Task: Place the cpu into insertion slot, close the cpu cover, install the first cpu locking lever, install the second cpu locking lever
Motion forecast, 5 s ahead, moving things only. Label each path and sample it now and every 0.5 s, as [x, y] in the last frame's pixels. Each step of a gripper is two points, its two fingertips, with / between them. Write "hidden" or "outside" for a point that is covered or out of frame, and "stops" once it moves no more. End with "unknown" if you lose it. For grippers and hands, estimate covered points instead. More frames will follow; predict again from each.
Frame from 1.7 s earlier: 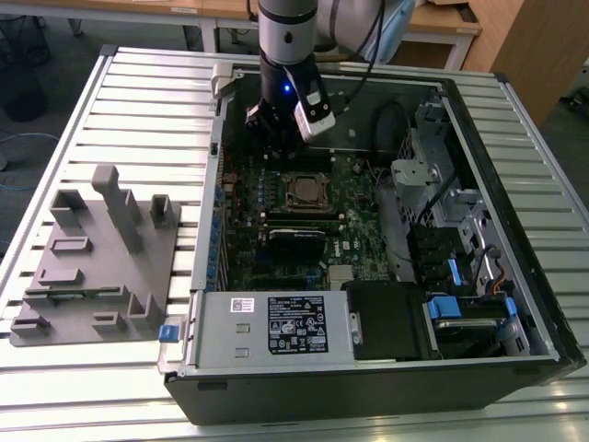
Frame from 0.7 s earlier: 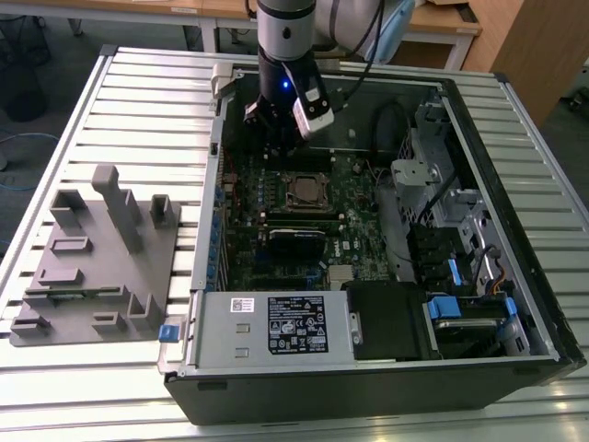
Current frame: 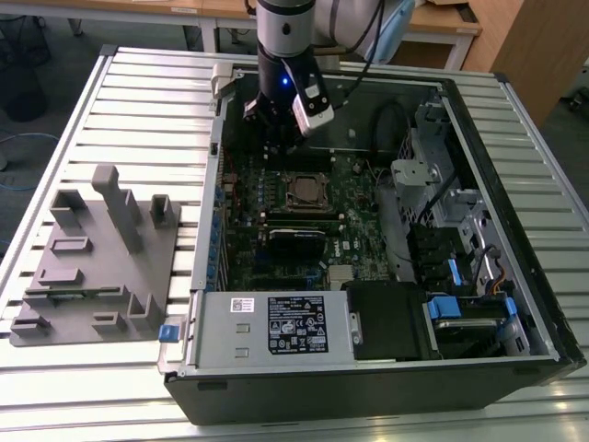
gripper: [267, 169]/[267, 169] [263, 170]/[263, 170] [260, 170]/[260, 170] [260, 170]/[260, 170] [259, 170]/[259, 170] [258, 170]/[258, 170] [257, 170]/[257, 170] [255, 171]/[255, 171] stops

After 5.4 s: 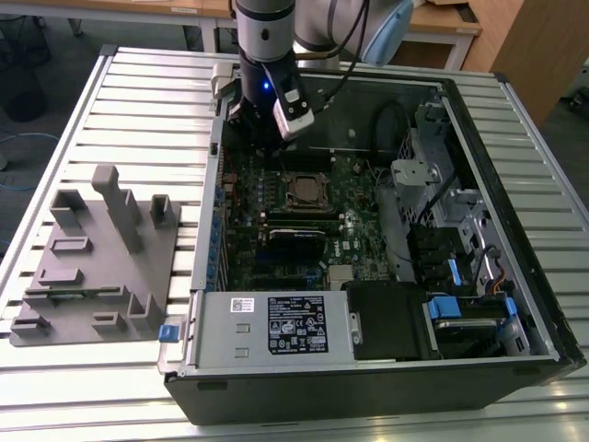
gripper: [252, 172]/[252, 172] [251, 172]/[251, 172] [250, 171]/[250, 171] [250, 170]/[250, 170] [250, 169]/[250, 169] [251, 163]/[250, 163] [251, 159]/[251, 159] [251, 156]/[251, 156] [253, 156]/[253, 156] [261, 155]/[260, 155] [271, 155]/[271, 155]

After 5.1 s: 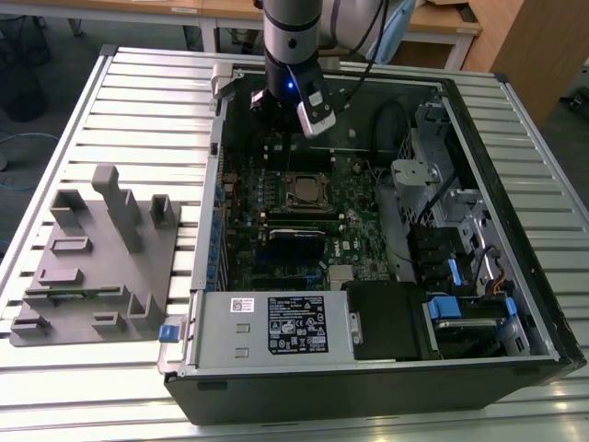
metal CPU locking lever: [289, 160] [302, 163] stops
gripper: [273, 155]/[273, 155] [280, 155]/[279, 155] [282, 156]/[282, 156] [287, 158]/[286, 158] [288, 161]/[288, 161] [289, 165]/[289, 165] stops

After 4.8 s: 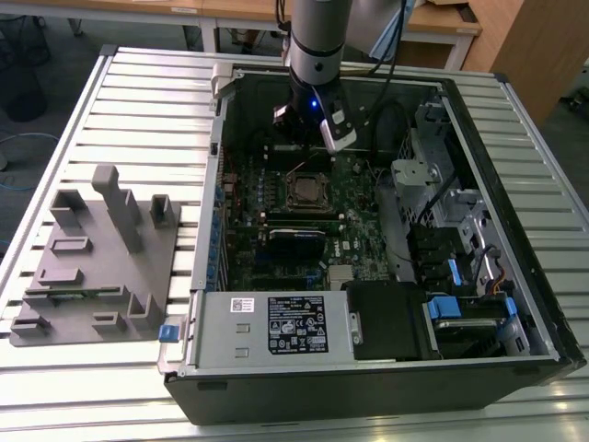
metal CPU locking lever: [302, 163] [303, 164] [303, 165] [304, 166] [305, 167] [305, 169] [305, 170] [305, 171] stops
gripper: [292, 165]/[292, 165] [292, 166]/[292, 166] [292, 167]/[292, 167] [292, 169]/[292, 169] [292, 170]/[292, 170] [292, 171]/[292, 171] [293, 172]/[292, 172] [293, 173]/[293, 173] [293, 175]/[292, 175] stops

